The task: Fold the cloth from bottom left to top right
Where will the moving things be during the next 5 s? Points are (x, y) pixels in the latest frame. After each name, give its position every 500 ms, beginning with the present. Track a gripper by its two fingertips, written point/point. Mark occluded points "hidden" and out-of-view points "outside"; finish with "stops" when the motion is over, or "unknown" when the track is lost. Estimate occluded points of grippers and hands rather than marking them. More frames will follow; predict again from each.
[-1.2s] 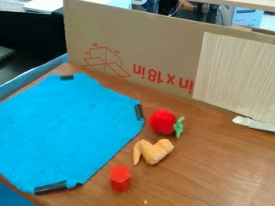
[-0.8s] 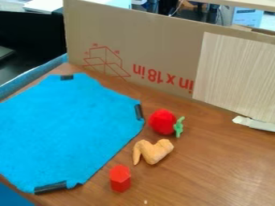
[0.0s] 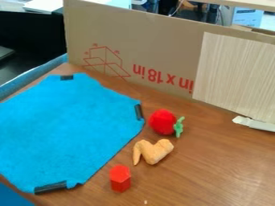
blue cloth: (58, 128) (58, 128) (58, 128) (58, 128) (57, 128) (57, 128) (59, 129) (71, 133) (81, 135) (95, 131) (104, 127)
black robot gripper: outside outside outside outside outside outside (0, 118)/(1, 117) (45, 114)/(53, 113) (86, 121)/(95, 120) (118, 115)/(126, 112) (123, 111)/(133, 107)

